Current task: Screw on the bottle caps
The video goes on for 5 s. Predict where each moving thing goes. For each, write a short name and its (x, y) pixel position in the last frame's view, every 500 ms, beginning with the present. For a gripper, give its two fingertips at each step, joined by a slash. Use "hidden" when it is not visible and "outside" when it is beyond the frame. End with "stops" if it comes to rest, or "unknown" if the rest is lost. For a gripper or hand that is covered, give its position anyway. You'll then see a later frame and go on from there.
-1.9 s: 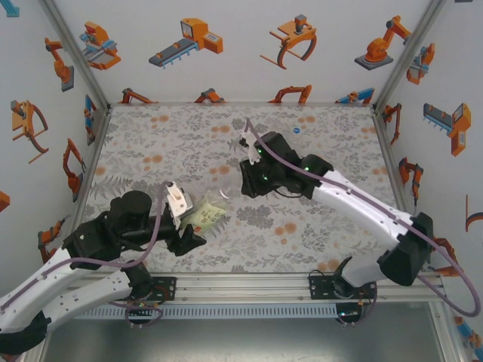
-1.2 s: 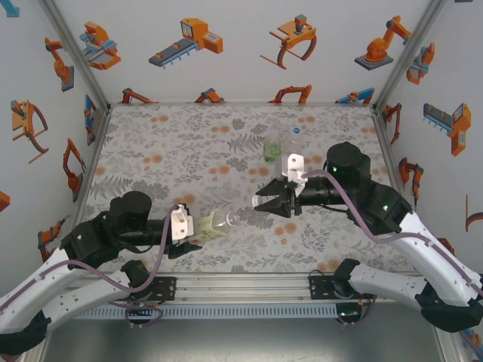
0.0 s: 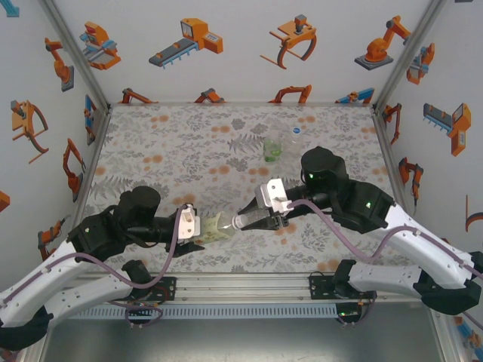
clear bottle with yellow-green label: (209, 229) (210, 232) (211, 235) (211, 230) (211, 225) (212, 221) (216, 219) (217, 222) (218, 228) stops
white bottle cap: (238, 222) (239, 225) (240, 229) (239, 222) (238, 215) (239, 210) (244, 208) (246, 211) (247, 219) (248, 223) (246, 223)
robot's left gripper: (211, 224)/(211, 245) (211, 227)/(211, 247) (214, 232)/(212, 253) (219, 240)/(215, 260) (215, 230)/(213, 251) (211, 216)/(214, 236) (215, 214)/(217, 234) (220, 216)/(220, 237) (221, 226)/(219, 247) stops
robot's right gripper: (239, 227)/(235, 213) (240, 230)/(236, 216) (241, 237)/(237, 223) (244, 243)/(238, 229) (237, 220)/(238, 207) (242, 188)/(250, 190) (243, 181)/(258, 186) (257, 187)/(272, 164) (250, 226)/(250, 199) (246, 228)/(244, 207) (244, 226)/(243, 213)

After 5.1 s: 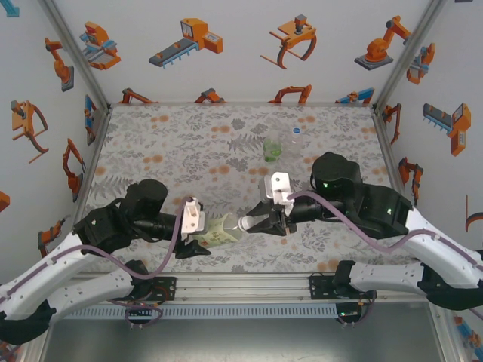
robot's right gripper: (243, 225)/(242, 211) (239, 198)/(245, 195) (246, 197)/(252, 202) (248, 193)/(260, 185) (244, 230)/(242, 207) (242, 227)/(240, 214) (238, 210)/(241, 200) (239, 202)/(246, 206) (237, 188)/(250, 193) (242, 199)/(252, 185) (246, 230)/(242, 203)

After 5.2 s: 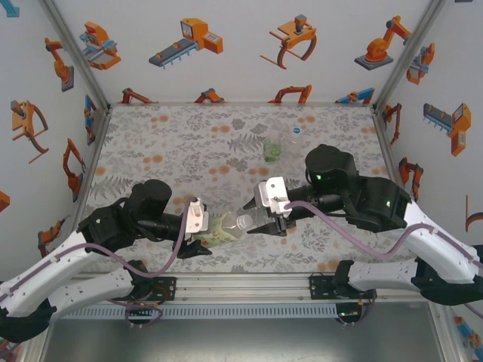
clear bottle with yellow-green label: (217, 231) (215, 231) (213, 229) (213, 227) (215, 226) (215, 229) (215, 231) (215, 231) (213, 225) (214, 221) (213, 220)
white bottle cap: (244, 222) (243, 222) (240, 220) (239, 217) (242, 216) (243, 221) (243, 223) (242, 223) (239, 215) (241, 210) (240, 210)
robot's left gripper: (220, 229)/(218, 249) (219, 228)/(218, 249) (215, 227)/(214, 247) (213, 225)/(213, 244) (217, 221)/(218, 241) (220, 227)/(218, 248) (220, 231)/(218, 251) (218, 231)/(217, 251) (214, 222)/(215, 241) (214, 218)/(216, 237) (215, 216)/(217, 236)
robot's right gripper: (243, 229)/(239, 208) (242, 227)/(239, 212) (236, 212)/(238, 202) (243, 197)/(249, 201) (240, 182)/(252, 186) (244, 214)/(248, 193) (239, 232)/(235, 211) (239, 228)/(236, 215) (240, 197)/(245, 194) (244, 190)/(251, 195) (250, 179)/(259, 178)

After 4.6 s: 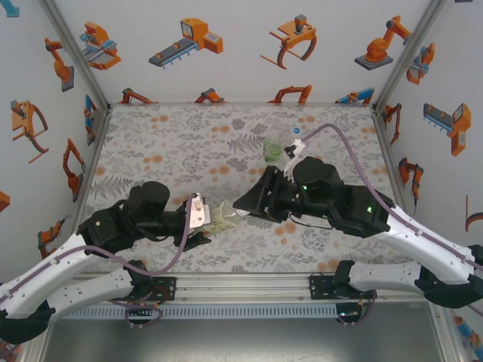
clear bottle with yellow-green label: (215, 220) (213, 219) (213, 225) (212, 229) (212, 230) (212, 230) (213, 228) (215, 227) (214, 230) (212, 233) (210, 234)
white bottle cap: (241, 209) (239, 210) (240, 215) (239, 220) (239, 222) (238, 221) (240, 217) (242, 216) (241, 221) (239, 225) (237, 225)
robot's left gripper: (216, 216)/(218, 236) (214, 216)/(216, 237) (214, 221)/(215, 241) (215, 227)/(214, 247) (215, 227)/(214, 248) (212, 227)/(212, 247) (213, 225)/(214, 244) (217, 223)/(218, 242) (218, 229)/(217, 249) (216, 231)/(215, 252) (214, 232)/(213, 253)
robot's right gripper: (242, 188)/(252, 194) (254, 182)/(262, 175) (243, 223)/(241, 197) (239, 228)/(234, 208) (235, 227)/(232, 213) (232, 213)/(234, 203) (241, 198)/(247, 201) (244, 184)/(257, 187) (241, 217)/(243, 196) (235, 230)/(231, 211) (236, 230)/(232, 212)

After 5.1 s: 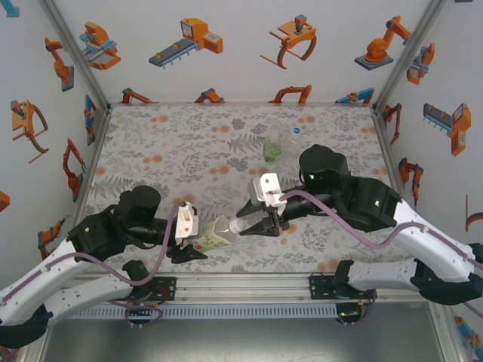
clear bottle with yellow-green label: (210, 235) (209, 235) (210, 227) (215, 225) (214, 229) (213, 231) (213, 232) (211, 231) (210, 228) (210, 227) (213, 230)
white bottle cap: (237, 225) (236, 225) (235, 215) (241, 213) (240, 219) (239, 222) (239, 222) (237, 222) (233, 217) (233, 214) (236, 218)
robot's left gripper: (214, 232)/(213, 253) (214, 232)/(213, 252) (214, 226)/(214, 245) (217, 222)/(218, 242) (217, 226)/(217, 247) (217, 230)/(216, 250) (217, 230)/(216, 250) (216, 230)/(215, 250) (214, 228)/(214, 248) (211, 226)/(213, 245) (219, 228)/(219, 248)
robot's right gripper: (236, 230)/(232, 212) (234, 228)/(231, 214) (234, 199)/(239, 195) (241, 189)/(251, 192) (238, 196)/(246, 177) (235, 227)/(232, 206) (235, 227)/(232, 209) (235, 224)/(232, 209) (231, 207)/(234, 199) (234, 194)/(240, 197) (235, 186)/(247, 178)

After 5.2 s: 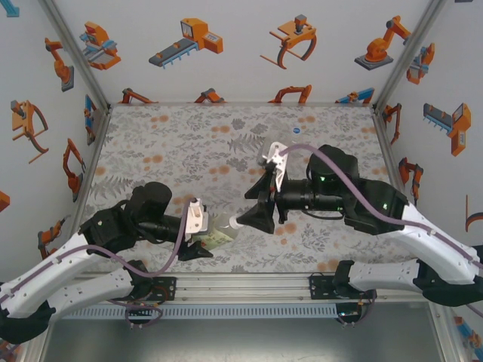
white bottle cap: (236, 222) (236, 224) (234, 222) (231, 218) (231, 212) (232, 217) (232, 220) (232, 220) (229, 220) (226, 218) (223, 214)
robot's left gripper: (221, 231)/(219, 251) (221, 234)/(218, 254) (220, 234)/(217, 254) (216, 231)/(215, 251) (216, 222)/(217, 242) (219, 228)/(218, 248) (220, 231)/(218, 251) (220, 231)/(218, 251) (219, 232)/(217, 252) (216, 233)/(215, 253) (214, 228)/(214, 248)
robot's right gripper: (234, 205)/(241, 185) (233, 230)/(228, 209) (233, 229)/(229, 212) (230, 216)/(231, 205) (229, 201)/(234, 197) (238, 218)/(242, 197) (228, 225)/(227, 204) (227, 223)/(226, 207) (225, 220)/(225, 206) (218, 212)/(223, 201) (220, 204)/(227, 196)

